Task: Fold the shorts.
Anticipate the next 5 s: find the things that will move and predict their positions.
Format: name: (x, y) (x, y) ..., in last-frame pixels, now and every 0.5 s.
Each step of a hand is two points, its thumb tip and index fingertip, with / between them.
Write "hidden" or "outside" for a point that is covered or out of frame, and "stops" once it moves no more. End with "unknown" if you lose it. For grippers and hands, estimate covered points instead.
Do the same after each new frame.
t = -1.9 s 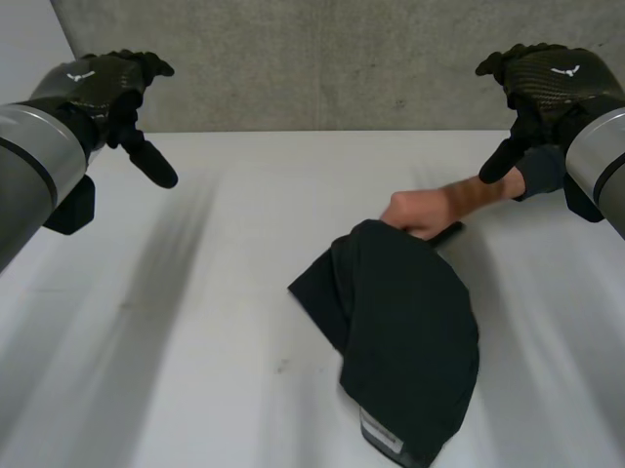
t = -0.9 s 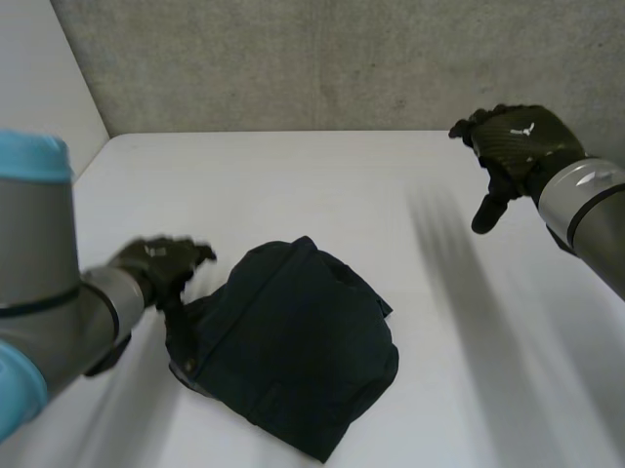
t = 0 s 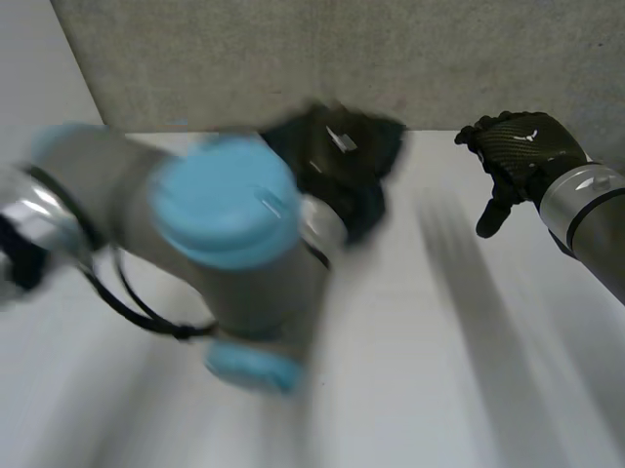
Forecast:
dark green shorts: (327, 185) (415, 285) (370, 296) (369, 280) (398, 246) (414, 226) (413, 227) (411, 228) (398, 236) (369, 256) (340, 276)
left robot hand: (369, 195)/(388, 156) (383, 295)/(410, 226) (267, 303)/(296, 227) (221, 301)/(248, 221) (221, 293)/(245, 212) (218, 288)/(239, 205) (210, 287)/(230, 204) (202, 286)/(220, 203) (198, 287)/(215, 202) (200, 289)/(219, 201) (203, 291)/(223, 200)
right robot hand: (483, 233)/(458, 139) (513, 230)/(482, 142) (451, 287)/(422, 223) (419, 302)/(390, 240) (407, 289)/(375, 215) (400, 277)/(368, 202) (401, 267)/(372, 209) (402, 257)/(376, 215) (401, 248)/(369, 211) (396, 239)/(347, 191) (392, 231)/(325, 170)

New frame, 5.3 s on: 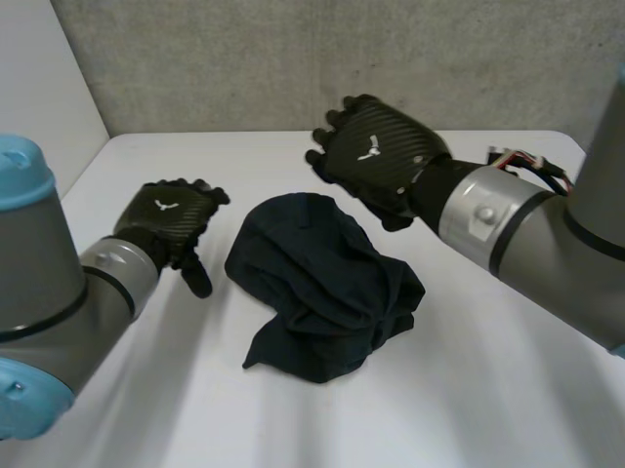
dark green shorts: (322, 288) (324, 295) (329, 292) (331, 286) (330, 285) (326, 297) (324, 292) (341, 242) (350, 233) (346, 177) (312, 38)
left robot hand: (204, 292)/(226, 200) (243, 295)/(262, 236) (243, 291)/(259, 250) (245, 267)/(258, 230) (252, 232)/(265, 203) (243, 261)/(258, 231) (234, 252)/(247, 227) (208, 218)/(219, 191) (212, 187)/(222, 164) (215, 162)/(224, 142) outside
right robot hand: (390, 225)/(311, 158) (342, 247)/(292, 215) (352, 239)/(324, 215) (392, 229)/(364, 198) (431, 231)/(398, 189) (377, 242)/(324, 200) (370, 247)/(348, 227) (456, 173)/(437, 143) (454, 168)/(435, 138) (451, 164)/(433, 135) outside

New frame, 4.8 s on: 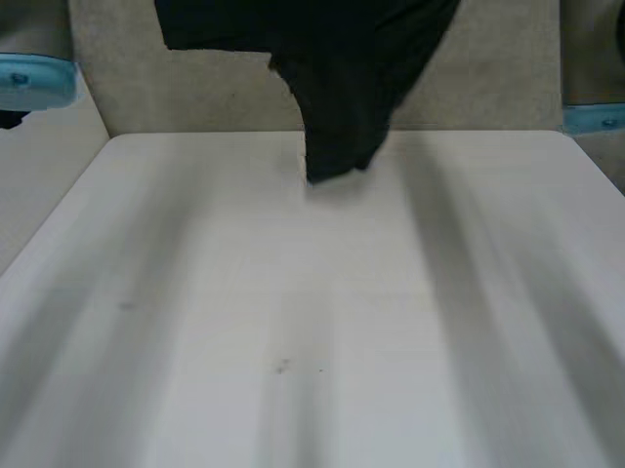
dark green shorts: (312, 20) (306, 111) (304, 213) (317, 265) (327, 304) (327, 304) (327, 304) (327, 304) (331, 305) (347, 318) (351, 287)
left robot hand: outside outside outside outside (216, 253)/(226, 173) (230, 421)/(245, 355) (236, 457)/(252, 417) (233, 463)/(250, 422) (228, 451)/(248, 406) (194, 438)/(215, 391) (213, 333)/(229, 297)
right robot hand: outside outside outside outside (465, 251)/(430, 186) (482, 346)/(451, 297) (481, 338)/(453, 306) (481, 338)/(454, 306) (489, 343)/(463, 311) (525, 365)/(498, 333) (499, 290)/(477, 264)

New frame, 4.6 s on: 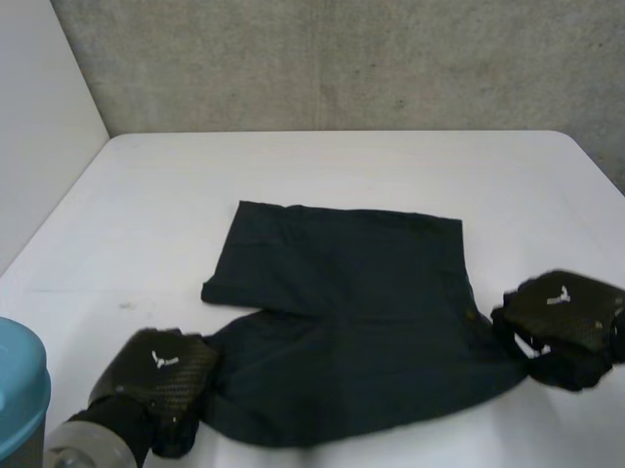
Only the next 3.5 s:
dark green shorts: (350, 320) (352, 280) (353, 249) (352, 251) (346, 252) (345, 258) (344, 264) (343, 269)
left robot hand: (188, 436)/(210, 388) (217, 314)/(232, 280) (241, 211)/(251, 180) (241, 209)/(251, 142) (233, 282)/(246, 207) (258, 281)/(272, 208) (284, 280)/(298, 210) (305, 280)/(318, 211)
right robot hand: (530, 369)/(504, 336) (493, 275)/(472, 251) (463, 200)/(447, 170) (464, 218)/(449, 150) (458, 296)/(446, 255) (435, 292)/(421, 245) (411, 289)/(397, 234) (393, 287)/(377, 225)

